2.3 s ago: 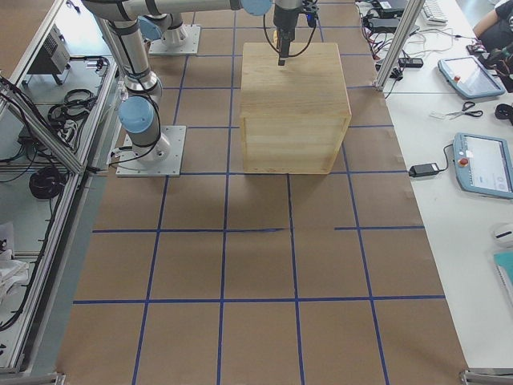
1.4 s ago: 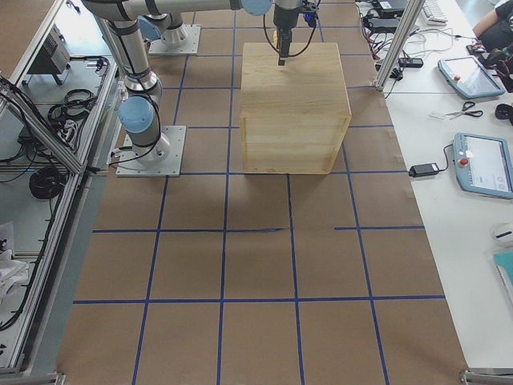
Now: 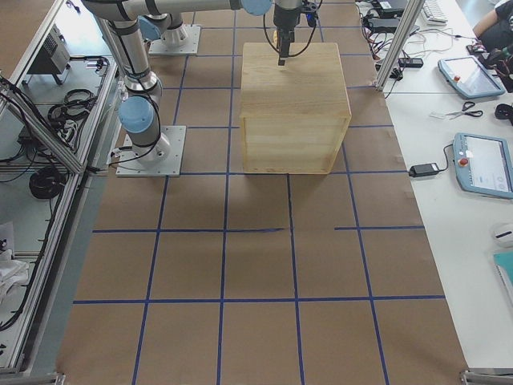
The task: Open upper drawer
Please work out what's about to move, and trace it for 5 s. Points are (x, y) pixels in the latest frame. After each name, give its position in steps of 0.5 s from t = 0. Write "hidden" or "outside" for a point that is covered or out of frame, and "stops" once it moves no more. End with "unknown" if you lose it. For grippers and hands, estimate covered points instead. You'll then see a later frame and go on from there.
wooden upper drawer: hidden hidden hidden (290, 50) (290, 48) (290, 45) (289, 42) stops

